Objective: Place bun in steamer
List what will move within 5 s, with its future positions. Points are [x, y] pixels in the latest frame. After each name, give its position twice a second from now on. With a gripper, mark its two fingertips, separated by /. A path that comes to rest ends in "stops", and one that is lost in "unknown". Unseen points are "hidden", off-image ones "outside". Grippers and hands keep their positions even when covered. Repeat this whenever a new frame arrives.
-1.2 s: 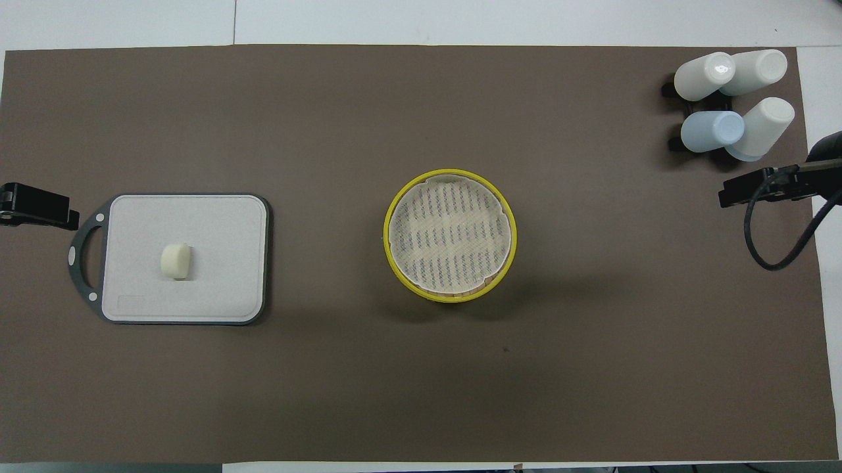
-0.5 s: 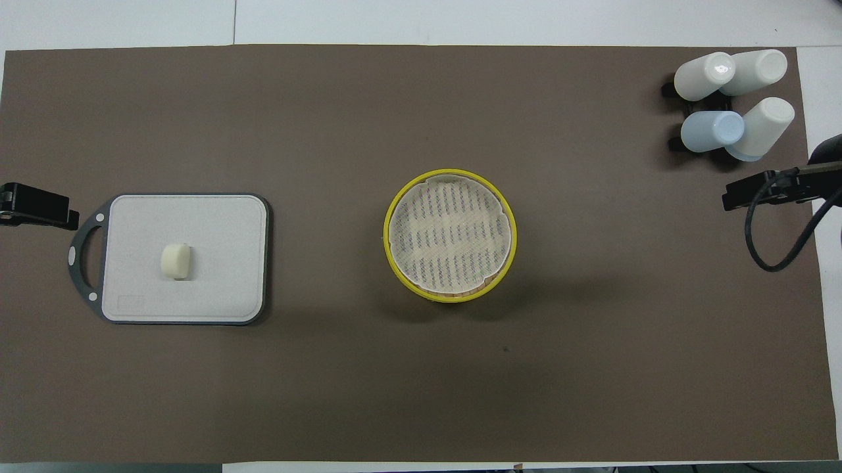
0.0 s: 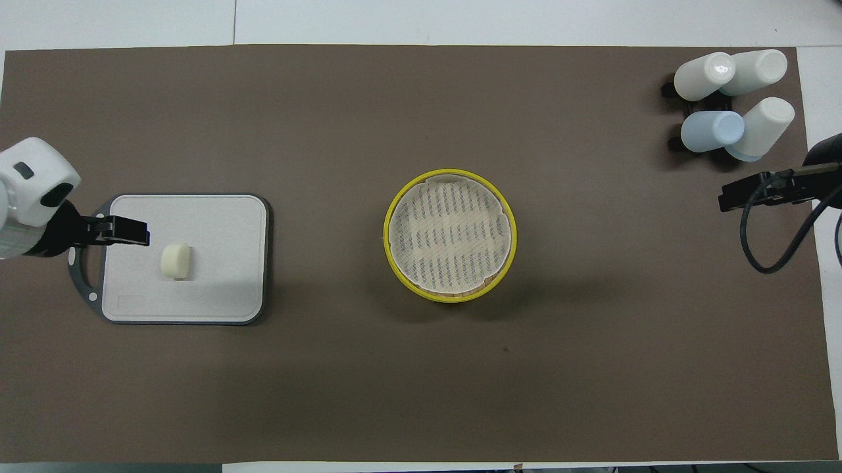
pale bun: [176, 261] [176, 261] [176, 261] [178, 261] [177, 254] [183, 216] [315, 190] hidden hidden [435, 235] [435, 235]
yellow-rimmed steamer lid: [450, 235] [450, 235] [450, 235] [450, 235] [453, 234] [514, 195] [676, 114] [731, 125] [778, 141] [770, 148] hidden
robot's left gripper: [144, 236]/[84, 238] [194, 263]/[145, 261] [204, 268]/[158, 267] [203, 265]/[163, 262] [190, 262]/[179, 261] [170, 222]/[159, 223] [316, 185]/[305, 188] [437, 230]/[426, 233] [450, 232]/[427, 239] [409, 202]/[361, 221] [178, 191]/[116, 207]
robot's right gripper: [789, 197]/[723, 204] [626, 197]/[564, 197] [456, 237]/[402, 237] [427, 246]/[378, 244] [409, 246]/[385, 246] [413, 221]/[408, 221] [597, 132]/[591, 133] [721, 130]/[715, 131] [721, 147]/[716, 148] [691, 147]/[685, 147] [490, 178]/[485, 177]

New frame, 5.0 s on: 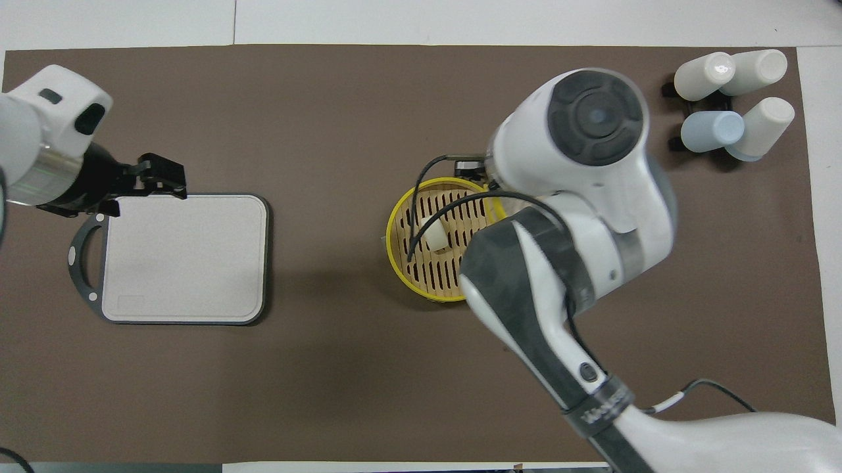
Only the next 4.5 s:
yellow-rimmed steamer lid: hidden [467, 228] [458, 233] [451, 236] stops
robot's left gripper: [178, 191]/[116, 207] [104, 229]/[36, 236] [90, 236]/[17, 240] stops
robot's right gripper: [490, 178]/[485, 177] [400, 223]/[395, 222] [396, 225]/[391, 225] [387, 227]/[382, 227] [388, 227]/[384, 226] [399, 229]/[376, 226] [488, 187]/[430, 188] [708, 152]/[640, 165] [788, 184]/[721, 189] [801, 182]/[733, 186]

